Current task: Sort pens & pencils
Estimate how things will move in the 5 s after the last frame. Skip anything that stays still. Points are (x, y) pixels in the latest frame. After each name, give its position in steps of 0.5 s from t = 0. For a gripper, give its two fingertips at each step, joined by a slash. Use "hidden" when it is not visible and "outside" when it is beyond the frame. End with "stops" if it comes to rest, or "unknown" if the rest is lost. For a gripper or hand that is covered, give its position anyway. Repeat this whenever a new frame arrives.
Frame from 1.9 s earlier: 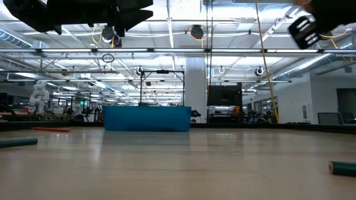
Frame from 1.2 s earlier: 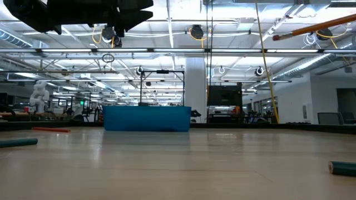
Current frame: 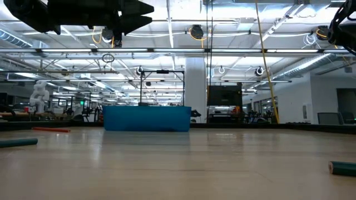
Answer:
robot's left gripper: (152, 19)/(153, 9) (152, 19)/(153, 9) (152, 18)/(153, 8) (152, 18)/(153, 9) (152, 18)/(153, 8) (152, 18)/(153, 7) (148, 21)/(146, 9) (144, 45)/(144, 37) (92, 94)/(84, 91) (80, 116)/(66, 120) (77, 125)/(63, 127)
robot's right gripper: outside outside outside outside outside (287, 30)/(286, 40) (251, 15)/(251, 22) (245, 24)/(246, 29) (246, 21)/(247, 26) stops

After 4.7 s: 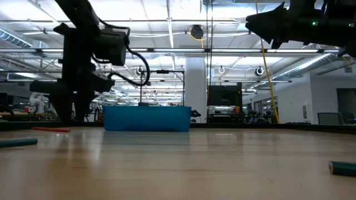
robot's left gripper: (80, 121)/(66, 125) (72, 127)/(62, 129) (72, 130)/(66, 131) (66, 134)/(60, 134) (63, 134)/(63, 134) (79, 123)/(79, 123) (80, 119)/(76, 119) (77, 129)/(68, 129) (71, 135)/(66, 135) (71, 135)/(70, 135) (80, 128)/(80, 128)

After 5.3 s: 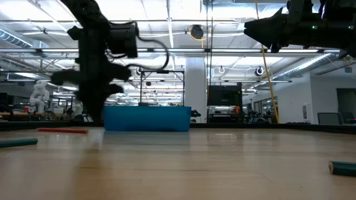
red pencil: (62, 131) (62, 131) (62, 131) (62, 131) (62, 131) (62, 131) (62, 131) (62, 131) (65, 128) (76, 127) (85, 128)
robot's left gripper: (96, 122)/(96, 122) (79, 107)/(78, 107) (48, 115)/(41, 117) (39, 123)/(27, 124) (39, 129)/(27, 130) (38, 130)/(34, 131) (37, 131)/(34, 131) (39, 131)/(36, 131) (38, 131)/(37, 131) (38, 130)/(38, 130) (52, 124)/(52, 124)

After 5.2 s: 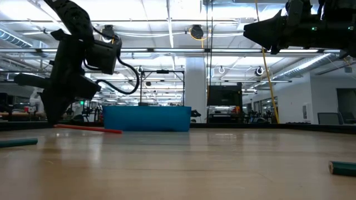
red pencil: (87, 129) (107, 125) (126, 119) (126, 127) (124, 132) (123, 133) (123, 133) (124, 132) (130, 127) (143, 117) (160, 88)
robot's left gripper: (52, 124)/(52, 124) (71, 116)/(71, 116) (89, 104)/(89, 104) (77, 122)/(77, 122) (86, 123)/(82, 124) (92, 122)/(85, 123) (89, 135)/(82, 136) (86, 136)/(83, 137) (88, 133)/(88, 133) (105, 116)/(105, 116) (131, 88)/(131, 88)
robot's right gripper: (243, 29)/(244, 35) (243, 29)/(243, 35) (243, 30)/(243, 36) (243, 30)/(243, 36) (243, 30)/(243, 36) (243, 30)/(243, 36) (243, 30)/(243, 36) (243, 31)/(243, 36) (243, 31)/(243, 36) (243, 31)/(243, 36) (243, 36)/(243, 42)

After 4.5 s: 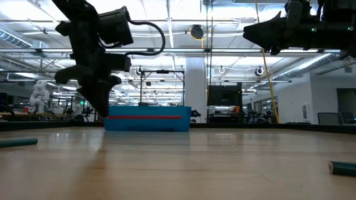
red pencil: (143, 117) (160, 88) (178, 58) (195, 28) (197, 28) (199, 27) (202, 28) (218, 33) (230, 32) (241, 25) hidden
robot's left gripper: (105, 116)/(105, 116) (131, 88)/(131, 88) (158, 55)/(158, 55) (170, 50)/(170, 50) (173, 49)/(173, 49) (173, 50)/(173, 50) (172, 50)/(172, 49) (156, 41)/(157, 34) (140, 45)/(140, 38) (138, 40)/(138, 32) (138, 42)/(137, 35)
robot's right gripper: (243, 31)/(243, 36) (243, 36)/(243, 42) (235, 51)/(235, 56) (200, 36)/(203, 42) (199, 25)/(200, 34) (201, 20)/(201, 25) (201, 23)/(201, 24) (222, 30)/(222, 30) (235, 36)/(235, 37) (260, 6)/(259, 7) outside

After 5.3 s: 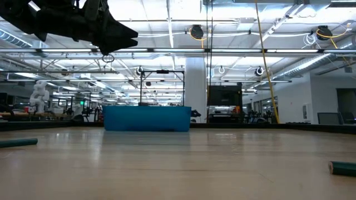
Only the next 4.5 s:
robot's right gripper: outside outside outside outside outside outside (251, 31)/(251, 31) (226, 39)/(226, 39) (226, 39)/(226, 39) (226, 48)/(226, 52)

